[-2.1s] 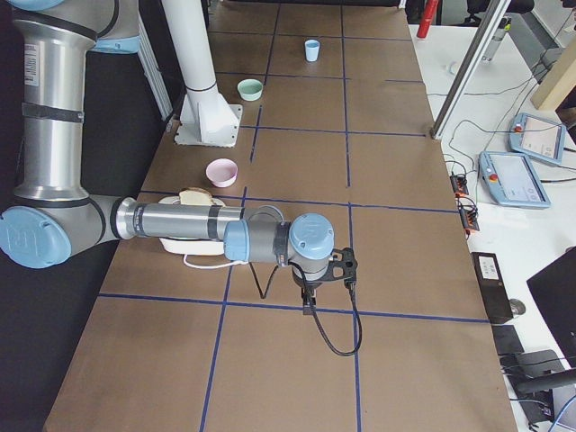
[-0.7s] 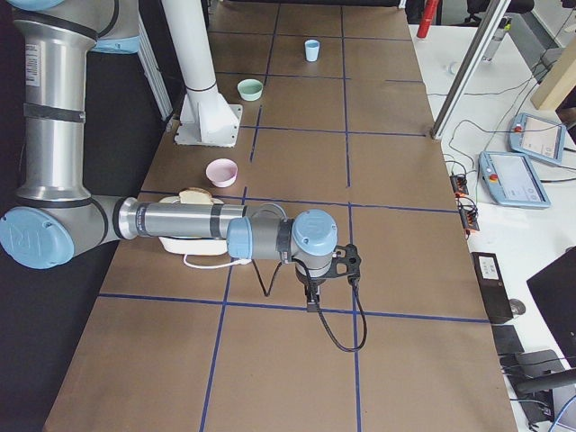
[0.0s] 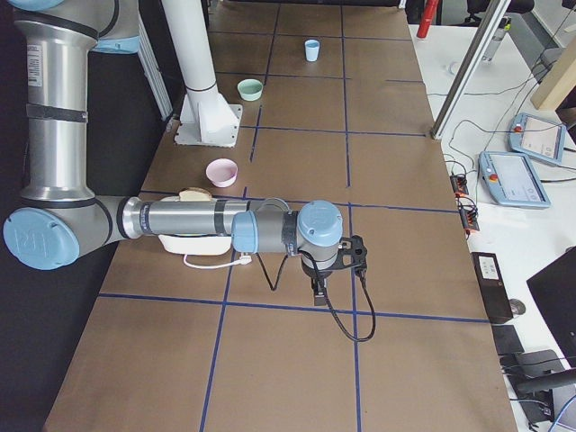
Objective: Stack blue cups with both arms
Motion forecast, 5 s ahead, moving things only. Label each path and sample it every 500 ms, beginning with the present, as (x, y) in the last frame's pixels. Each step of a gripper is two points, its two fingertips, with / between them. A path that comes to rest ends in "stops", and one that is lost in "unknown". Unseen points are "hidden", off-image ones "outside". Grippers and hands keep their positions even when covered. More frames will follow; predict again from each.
light blue cup: (311, 50) (311, 50) (311, 50) (311, 50) (311, 50) (311, 50) (312, 57) (314, 72) (313, 93) (311, 110) (310, 119)
robot's left gripper: (309, 7)/(308, 13) (308, 28)/(308, 34) (305, 41)/(305, 48) (302, 46)/(302, 53) (300, 50)/(300, 56) (300, 55)/(300, 56) (300, 53)/(300, 53) (307, 67)/(307, 68) (303, 95)/(304, 96) (303, 113)/(303, 114) (302, 119)/(302, 120)

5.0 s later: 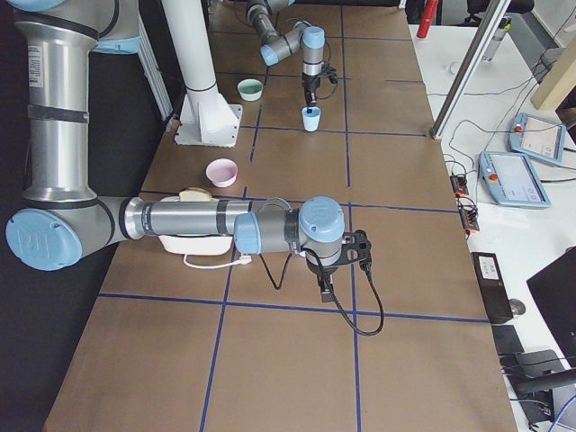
light blue cup: (306, 245) (306, 245) (306, 245) (306, 245) (306, 245) (306, 245) (306, 245) (306, 245) (307, 243) (314, 203) (321, 163)
robot's left gripper: (302, 119)/(302, 119) (300, 119)/(301, 122) (298, 112)/(303, 122) (297, 95)/(302, 104) (300, 70)/(303, 79) (301, 44)/(302, 53) (299, 34)/(299, 44) (297, 31)/(297, 41) (297, 26)/(296, 37) (301, 18)/(299, 30) (310, 14)/(307, 24)
robot's right gripper: (321, 262)/(326, 294) (321, 262)/(326, 294) (322, 262)/(327, 294) (322, 258)/(326, 290) (327, 243)/(329, 272) (317, 233)/(317, 260) (308, 240)/(309, 265) (305, 242)/(306, 263) (306, 249)/(306, 253) (311, 232)/(311, 233) (323, 178)/(323, 178)

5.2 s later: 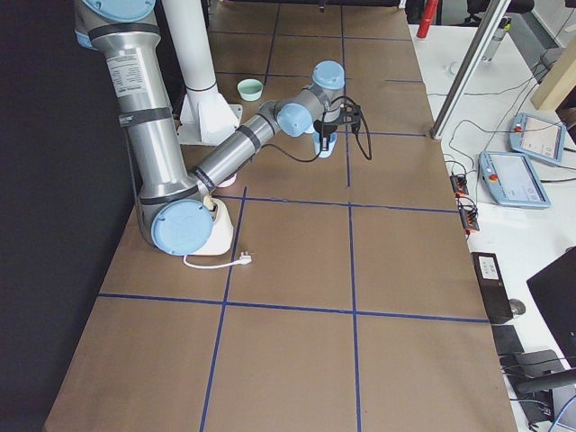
light blue cup: (324, 144) (319, 126) (315, 109) (311, 97) (311, 104) (310, 111) (310, 117) stops
robot's left gripper: (314, 12)/(310, 22) (316, 7)/(313, 15) (316, 7)/(313, 15) (316, 7)/(313, 15) (316, 7)/(313, 15) (316, 7)/(313, 15) (315, 7)/(312, 15) (314, 7)/(311, 15) (315, 6)/(312, 14) (314, 1)/(311, 9) (309, 2)/(307, 9)
robot's right gripper: (323, 150)/(323, 151) (310, 114)/(310, 115) (306, 100)/(306, 100) (310, 102)/(309, 103) (308, 107)/(308, 107) (308, 104)/(306, 110) (310, 96)/(306, 112) (317, 104)/(314, 120) (326, 138)/(328, 155) (340, 194)/(346, 217) (342, 246)/(349, 276)

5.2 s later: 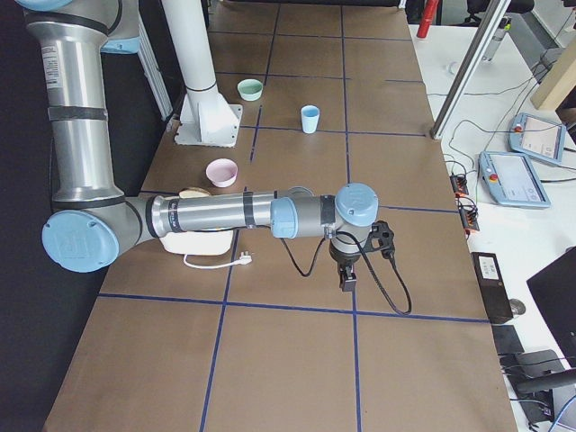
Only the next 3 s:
robot's right gripper: (337, 255)/(343, 285) (324, 270)/(328, 301) (319, 278)/(321, 311) (316, 285)/(316, 319) stops

